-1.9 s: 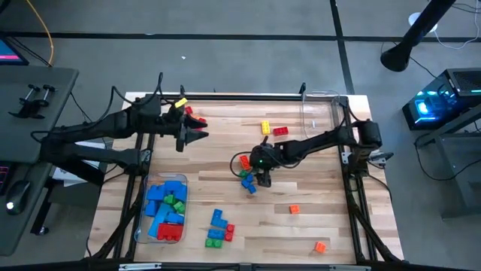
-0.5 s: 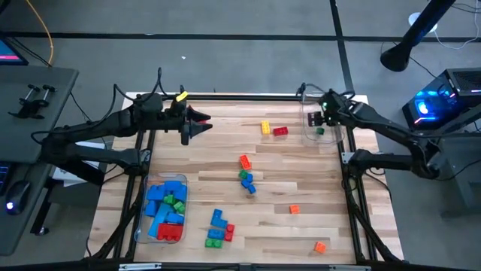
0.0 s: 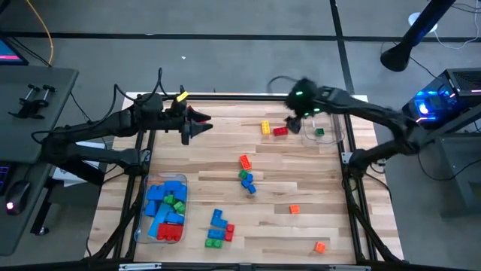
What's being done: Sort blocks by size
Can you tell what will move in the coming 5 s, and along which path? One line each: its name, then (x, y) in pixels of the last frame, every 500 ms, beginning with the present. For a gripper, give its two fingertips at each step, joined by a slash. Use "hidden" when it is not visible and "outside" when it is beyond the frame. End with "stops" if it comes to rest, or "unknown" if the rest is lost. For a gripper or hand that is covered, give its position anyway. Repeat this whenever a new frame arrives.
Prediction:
red rectangular block: (280, 131) (280, 131) hidden hidden (330, 120) stops
robot's right gripper: (284, 122)/(289, 111) (282, 138)/(279, 127) (281, 132)/(281, 126) (318, 103)/(326, 100) (293, 106)/(304, 104) (263, 128)/(274, 126) (263, 126)/(275, 123) (252, 123)/(264, 121) (256, 129)/(267, 127) (261, 132)/(270, 128) (278, 116)/(284, 113)

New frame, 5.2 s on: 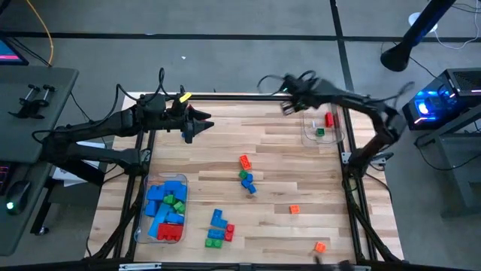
yellow block: hidden (322, 106) (317, 118) (317, 118) (317, 118) (317, 118) hidden (317, 118) stops
red rectangular block: hidden hidden (199, 125) (199, 125) (199, 125) (202, 126) (226, 125) (272, 119) (307, 123) stops
robot's left gripper: (211, 116)/(214, 123) (212, 117)/(214, 124) (212, 109)/(218, 113) (197, 116)/(205, 120) (198, 116)/(206, 120) (199, 123)/(207, 127) (223, 124)/(226, 125) (274, 117)/(276, 119) (309, 117)/(311, 119) (307, 114)/(314, 119) (286, 93)/(292, 98)
robot's right gripper: (298, 105)/(304, 102) (318, 103)/(328, 101) (313, 101)/(329, 97) (304, 109)/(319, 105) (293, 119)/(308, 114) (290, 122)/(305, 116) (296, 124)/(311, 117) (297, 105)/(312, 102) (296, 104)/(310, 102) (296, 103)/(310, 100) (322, 101)/(339, 101)

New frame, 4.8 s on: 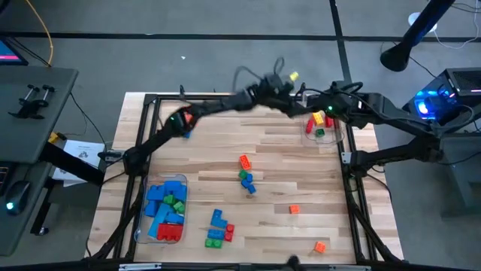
small green block: (320, 132) (320, 132) (320, 132) (314, 132) hidden hidden hidden (304, 138) stops
red rectangular block: (329, 120) (329, 120) (329, 120) (322, 119) hidden hidden hidden (312, 124) stops
yellow block: (317, 118) (318, 118) (318, 118) (310, 119) hidden hidden hidden (301, 123) stops
red rectangular block: (310, 126) (310, 126) (310, 126) (302, 127) (299, 126) hidden hidden (293, 131) stops
blue rectangular block: (186, 131) (186, 131) (186, 131) (186, 131) (186, 131) (186, 131) (186, 131) (186, 131) (186, 131) (188, 131) (224, 129)
clear plastic container: (322, 118) (322, 118) (322, 118) (315, 119) (310, 120) (307, 122) stops
robot's left gripper: (304, 108)/(309, 112) (263, 66)/(268, 73) (208, 76)/(211, 87) (189, 86)/(192, 95) (188, 86)/(192, 97) (189, 86)/(193, 97) (189, 87)/(194, 98) (195, 108)/(206, 113) (179, 126)/(191, 128) (183, 131)/(193, 134) (221, 127)/(224, 128)
robot's right gripper: (312, 98)/(328, 99) (314, 116)/(316, 115) (305, 115)/(305, 115) (294, 118)/(294, 118) (313, 132)/(313, 132) (300, 143)/(300, 143) (290, 140)/(290, 140) (316, 109)/(316, 109) (315, 119)/(315, 119) (311, 122)/(311, 122) (292, 111)/(292, 111)

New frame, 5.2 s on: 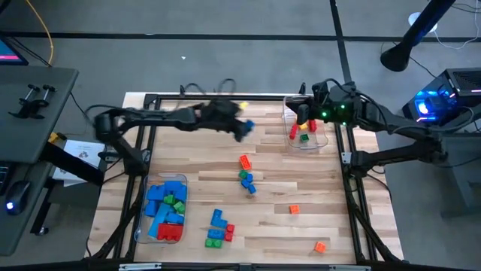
blue rectangular block: (247, 127) (276, 130) (304, 133) (310, 133) stops
orange rectangular block: hidden hidden (189, 120) (189, 120) (189, 120) (189, 120) (194, 133) (226, 132) (270, 127) (293, 133) (295, 141)
robot's left gripper: (248, 127)/(250, 129) (293, 123)/(295, 126) (275, 99)/(284, 109) (213, 100)/(224, 109) (192, 112)/(194, 127) (190, 117)/(189, 131) (191, 129)/(192, 139) (213, 152)/(214, 156) (273, 120)/(275, 123) (300, 123)/(302, 126) (284, 102)/(292, 111)
robot's right gripper: (286, 104)/(286, 104) (284, 96)/(284, 96) (284, 93)/(284, 93) (284, 96)/(284, 96) (280, 97)/(280, 97) (270, 107)/(270, 107) (268, 111)/(268, 111) (269, 112)/(269, 112) (286, 97)/(286, 97) stops

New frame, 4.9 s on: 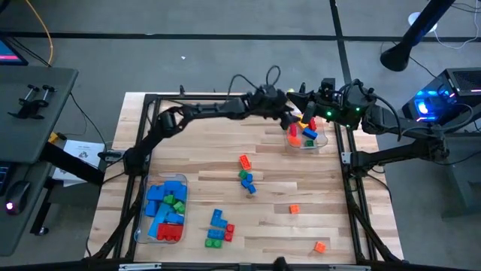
small red block: hidden (188, 111) (188, 111) (188, 111) (189, 110) (190, 110) hidden (203, 131) (209, 148) (209, 152) (209, 153)
robot's left gripper: (293, 109)/(300, 117) (206, 85)/(219, 93) (182, 105)/(192, 114) (189, 99)/(189, 99) (186, 108)/(186, 108) (186, 109)/(186, 109) (187, 108)/(187, 108) (201, 123)/(201, 123) (212, 146)/(212, 146) (213, 142)/(213, 144) (214, 146)/(210, 159)
robot's right gripper: (287, 94)/(287, 94) (285, 96)/(285, 96) (278, 101)/(278, 101) (278, 101)/(278, 101) (279, 103)/(279, 103) (279, 102)/(280, 102) (279, 102)/(279, 102) (279, 103)/(279, 103) (280, 104)/(280, 104) (280, 105)/(280, 105) (274, 109)/(274, 109)

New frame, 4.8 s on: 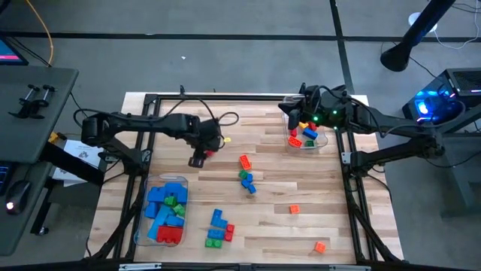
small red block: (209, 153) (209, 153) (209, 153) hidden hidden (300, 126) (303, 132) (305, 135) hidden hidden hidden
robot's left gripper: (210, 147)/(208, 156) (212, 146)/(208, 159) (211, 146)/(206, 158) (212, 150)/(210, 156) (250, 138)/(251, 142) (297, 130)/(297, 134) (292, 112)/(298, 123) (253, 104)/(259, 114) (200, 101)/(205, 109) (195, 107)/(199, 115) (196, 110)/(200, 118)
robot's right gripper: (279, 106)/(279, 106) (271, 112)/(271, 112) (272, 112)/(272, 112) (275, 109)/(275, 109) (298, 94)/(298, 94) (298, 92)/(298, 92) (298, 92)/(298, 92) (282, 113)/(284, 112) (243, 146)/(252, 139) (238, 158)/(248, 151) (241, 167)/(251, 160)

